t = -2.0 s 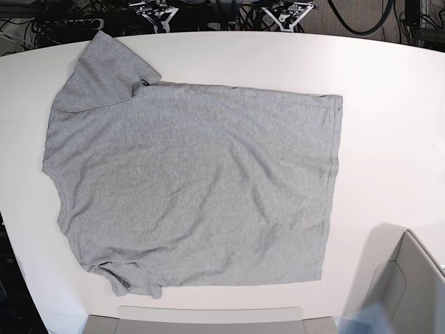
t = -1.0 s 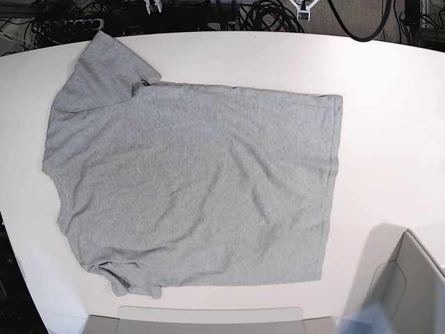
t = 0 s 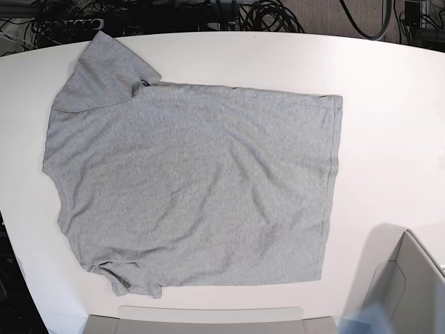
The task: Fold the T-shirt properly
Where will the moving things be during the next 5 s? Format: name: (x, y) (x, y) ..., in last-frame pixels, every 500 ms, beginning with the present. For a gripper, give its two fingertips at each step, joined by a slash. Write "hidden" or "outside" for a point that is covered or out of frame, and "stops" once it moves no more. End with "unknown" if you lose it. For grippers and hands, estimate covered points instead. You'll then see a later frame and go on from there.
robot's left gripper: outside (385, 9)/(385, 9) (395, 61)/(394, 61) (371, 96)/(366, 95) (347, 107)/(342, 106) (324, 104)/(319, 103) (325, 102)/(320, 100) (325, 102)/(319, 101) (317, 104)/(312, 103) stops
robot's right gripper: outside (125, 25)/(125, 25) (105, 49)/(97, 50) (120, 66)/(110, 66) (54, 72)/(40, 71) (54, 82)/(43, 82) (73, 64)/(66, 63) (77, 64)/(66, 61) (60, 106)/(39, 105) (100, 71)/(79, 74) (113, 72)/(93, 71)

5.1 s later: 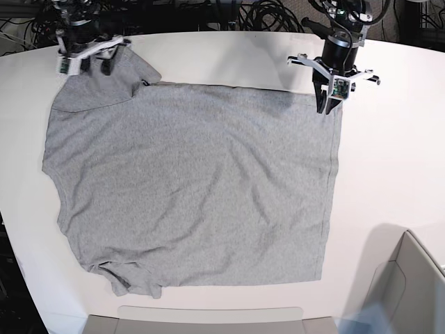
grey T-shirt: (188, 177) (188, 177) (188, 177) (188, 177) (188, 177) (187, 175) (187, 169) (188, 160) (189, 177) (191, 185) (192, 188)
robot's left gripper: (313, 104)/(307, 102) (310, 104)/(305, 102) (325, 125)/(312, 123) (350, 111)/(338, 114) (330, 107)/(317, 108) (322, 105)/(321, 105) (341, 91)/(339, 91) (350, 85)/(348, 85) (353, 127)/(351, 127) (341, 148)/(339, 148) (330, 154)/(329, 155)
robot's right gripper: (98, 76)/(80, 71) (86, 74)/(72, 67) (92, 76)/(78, 69) (91, 73)/(76, 67) (92, 73)/(77, 68) (89, 76)/(88, 76) (65, 65)/(65, 65) (29, 90)/(28, 90) (39, 119)/(38, 119) (53, 154)/(52, 154) (59, 177)/(59, 176)

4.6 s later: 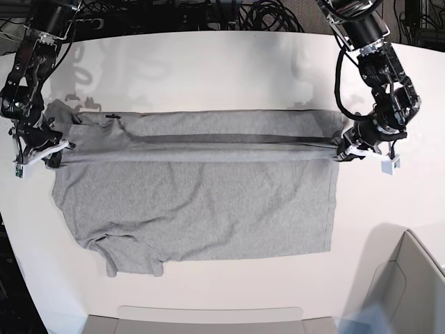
robot's left gripper: (338, 151)/(336, 152) (331, 155)/(330, 156) (329, 172)/(328, 173) (329, 173)/(326, 175) (338, 183)/(329, 186) (345, 158)/(334, 159) (342, 152)/(332, 153) (342, 151)/(332, 152) (334, 138)/(323, 143) (337, 139)/(327, 145) (317, 141)/(312, 143)
robot's right gripper: (52, 163)/(51, 163) (63, 177)/(63, 177) (66, 188)/(66, 188) (73, 189)/(64, 186) (63, 222)/(48, 217) (34, 161)/(22, 152) (45, 124)/(39, 113) (61, 142)/(53, 132) (58, 144)/(48, 134) (55, 144)/(46, 134) (58, 151)/(55, 148)

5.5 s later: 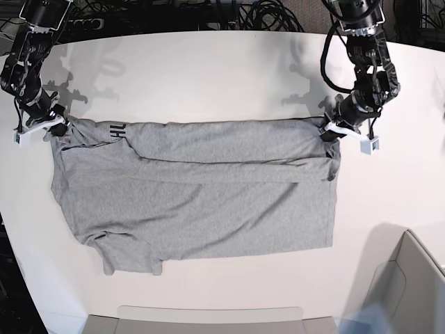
grey T-shirt: (191, 189) (212, 159) (228, 131) (228, 127) stops
robot's left gripper: (321, 126)/(320, 126) (350, 92)/(349, 92) (364, 65)/(363, 65) (381, 76)/(371, 78) (400, 82)/(390, 85) (357, 156)/(346, 157) (354, 154)/(343, 155) (355, 154)/(343, 155) (372, 168)/(360, 171) (370, 178)/(358, 181) (365, 178)/(364, 179)
robot's right gripper: (59, 133)/(58, 132) (73, 105)/(72, 104) (79, 73)/(77, 73) (80, 75)/(69, 73) (37, 85)/(25, 81) (79, 198)/(65, 198) (116, 219)/(102, 219) (132, 215)/(119, 215) (141, 213)/(131, 214) (141, 213)/(131, 213) (137, 213)/(136, 214)

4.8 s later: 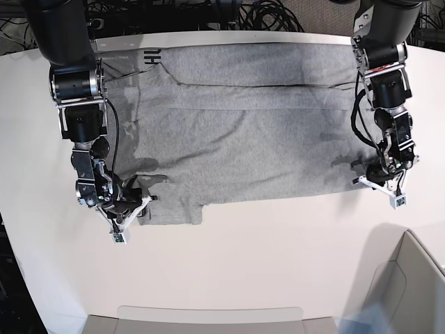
grey T-shirt: (228, 127) (228, 127) (227, 126) (227, 123) (226, 117) (225, 104) (224, 97) (223, 94) stops
robot's left gripper: (369, 177)/(361, 180) (357, 181)/(356, 181) (368, 173)/(367, 174) (374, 170)/(373, 170) (385, 152)/(383, 152) (385, 131)/(383, 131) (383, 114)/(382, 114) (382, 107)/(381, 106) (378, 93)/(376, 93) (376, 88)/(373, 88) (385, 97)/(372, 95)
robot's right gripper: (140, 213)/(132, 213) (136, 226)/(135, 226) (143, 234)/(142, 234) (129, 230)/(128, 231) (106, 212)/(106, 212) (100, 181)/(99, 181) (88, 148)/(87, 148) (79, 119)/(78, 119) (86, 98)/(85, 98) (91, 88)/(86, 88) (96, 88)/(82, 89)

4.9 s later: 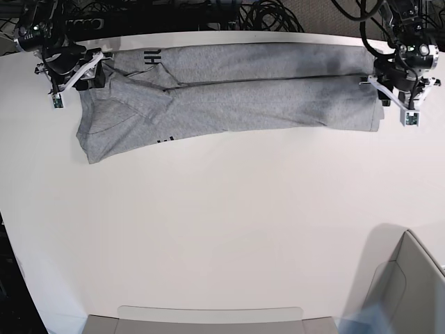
grey T-shirt: (222, 93) (222, 93) (222, 94) (222, 96) (245, 93) (245, 94) (229, 95) (217, 96) (212, 96) stops
robot's left gripper: (392, 98)/(378, 96) (393, 87)/(380, 87) (372, 84)/(360, 83) (362, 82)/(360, 82) (398, 78)/(396, 78) (397, 97)/(394, 97) (310, 94)/(308, 93) (250, 93)/(247, 91) (248, 101)/(237, 93) (284, 105)/(281, 104) (270, 88)/(269, 87)
robot's right gripper: (96, 88)/(82, 88) (96, 87)/(82, 88) (97, 88)/(82, 89) (96, 88)/(81, 89) (97, 89)/(82, 90) (99, 94)/(84, 94) (112, 93)/(98, 94) (117, 93)/(102, 95) (117, 93)/(102, 95) (115, 94)/(100, 95) (115, 97)/(100, 99)

